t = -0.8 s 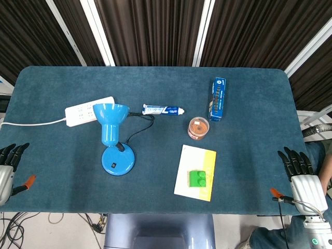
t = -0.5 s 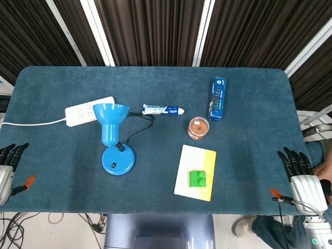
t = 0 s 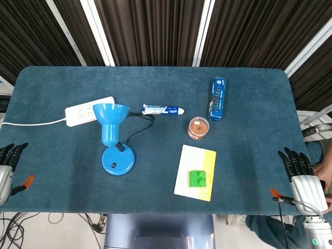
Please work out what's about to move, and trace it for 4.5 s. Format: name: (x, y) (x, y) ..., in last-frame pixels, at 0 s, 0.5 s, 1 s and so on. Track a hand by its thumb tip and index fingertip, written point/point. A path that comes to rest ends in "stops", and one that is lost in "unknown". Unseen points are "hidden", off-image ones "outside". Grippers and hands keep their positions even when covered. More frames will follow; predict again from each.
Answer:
left robot hand: (34, 176)/(27, 144) (36, 170)/(34, 142) (64, 174)/(69, 151) (91, 178)/(104, 159) (99, 181)/(111, 163) (103, 182)/(115, 164) (103, 182)/(115, 164) (103, 183)/(116, 164) (103, 181)/(115, 162) (83, 179)/(90, 151)
right robot hand: (271, 189)/(279, 151) (272, 189)/(281, 151) (274, 188)/(283, 150) (275, 188)/(285, 150) (275, 187)/(286, 150) (276, 187)/(287, 150) (277, 187)/(289, 149) stops

